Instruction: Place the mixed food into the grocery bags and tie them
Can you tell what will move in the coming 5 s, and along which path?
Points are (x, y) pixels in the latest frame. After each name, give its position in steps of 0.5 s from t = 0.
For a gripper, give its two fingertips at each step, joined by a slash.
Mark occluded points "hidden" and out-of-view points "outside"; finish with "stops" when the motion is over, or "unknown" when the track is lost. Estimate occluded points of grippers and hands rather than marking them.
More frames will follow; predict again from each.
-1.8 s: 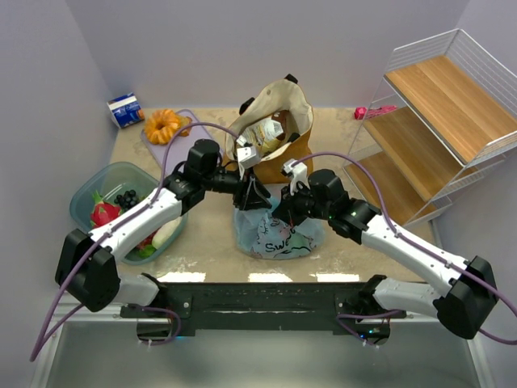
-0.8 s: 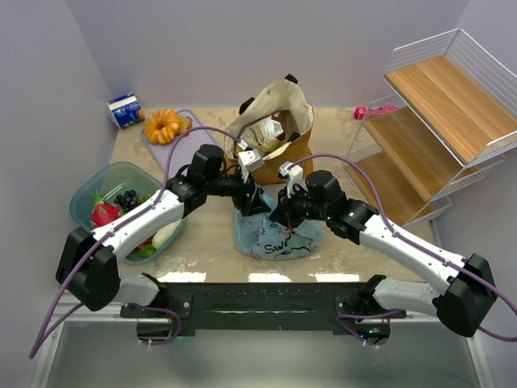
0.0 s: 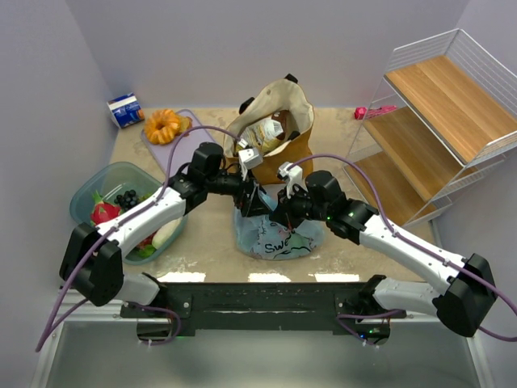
robot's left gripper: (266, 194)/(272, 211) (271, 209)/(271, 209) (266, 201)/(266, 201) (265, 203)/(265, 203) (265, 201)/(265, 201) (266, 202)/(266, 202) (265, 198)/(265, 198) (265, 202)/(265, 202) (267, 204)/(267, 204) (269, 212)/(269, 212) (273, 230)/(273, 230)
robot's right gripper: (270, 217)/(270, 217) (270, 220)/(272, 218) (275, 211)/(292, 200) (269, 211)/(277, 214) (261, 214)/(265, 216) (268, 217)/(272, 219) (267, 216)/(273, 218) (261, 202)/(271, 211) (261, 201)/(271, 212) (256, 200)/(267, 212) (256, 209)/(262, 217)

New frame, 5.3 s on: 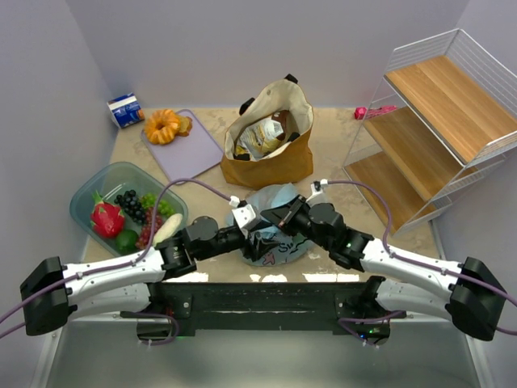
light blue plastic bag: (275, 227) (281, 232) (294, 238) (284, 239) (279, 239) stops
robot's left gripper: (271, 224)/(280, 241) (269, 205)/(279, 219) (282, 236)/(287, 246) (268, 214)/(273, 224) (274, 218)/(277, 226) (274, 223)/(274, 223) (272, 221)/(272, 221) (272, 219)/(272, 219) (273, 218)/(273, 218) (274, 217)/(274, 217) (270, 214)/(270, 214)
robot's right gripper: (262, 214)/(262, 214) (282, 205)/(282, 205) (284, 208)/(284, 208) (268, 216)/(268, 216) (267, 217)/(267, 217) (267, 218)/(267, 218) (270, 222)/(276, 216) (292, 238)/(297, 233) (286, 251)/(291, 247) (279, 251)/(286, 245) (284, 246)/(284, 246)

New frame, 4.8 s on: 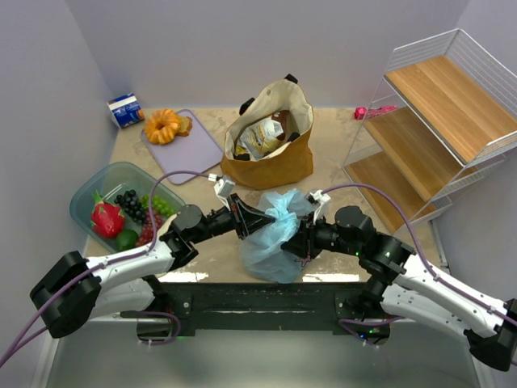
light blue plastic bag: (276, 237) (275, 238) (270, 229) (263, 226) stops
robot's left gripper: (274, 217)/(274, 217) (258, 203)/(258, 203) (242, 192)/(242, 192) (221, 196)/(221, 196) (210, 201)/(211, 201) (208, 202)/(208, 202) (206, 203)/(206, 203) (171, 173)/(192, 172) (187, 145)/(212, 145) (189, 133)/(214, 132) (212, 121)/(235, 125)
robot's right gripper: (281, 246)/(283, 244) (293, 242)/(293, 242) (305, 231)/(306, 231) (302, 229)/(303, 229) (308, 231)/(308, 231) (309, 233)/(309, 233) (310, 235)/(310, 235) (309, 221)/(329, 225) (262, 212)/(287, 203) (251, 227)/(276, 214) (268, 222)/(268, 221)

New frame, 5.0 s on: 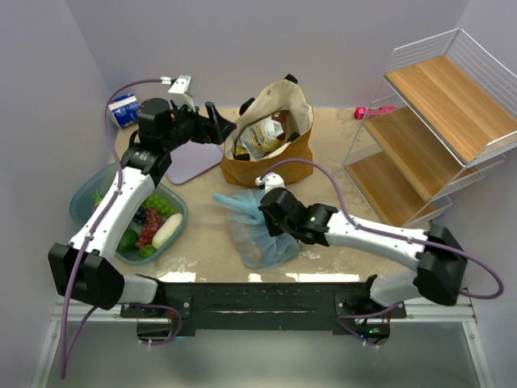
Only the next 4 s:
light blue plastic bag: (261, 229) (277, 167) (279, 107) (266, 117) (261, 124) (261, 127) stops
robot's left gripper: (212, 121)/(235, 125) (231, 127)/(248, 132) (239, 130)/(240, 130) (236, 128)/(237, 128) (230, 127)/(230, 127) (226, 124)/(227, 124) (203, 108)/(227, 111) (154, 122)/(183, 120) (141, 143)/(172, 142)
robot's right gripper: (268, 221)/(268, 221) (297, 138)/(298, 138) (273, 89)/(273, 89) (264, 116)/(265, 116) (246, 153)/(246, 153) (248, 163)/(248, 163) (236, 152)/(260, 143) (315, 122)/(347, 120) (339, 155)/(371, 157)

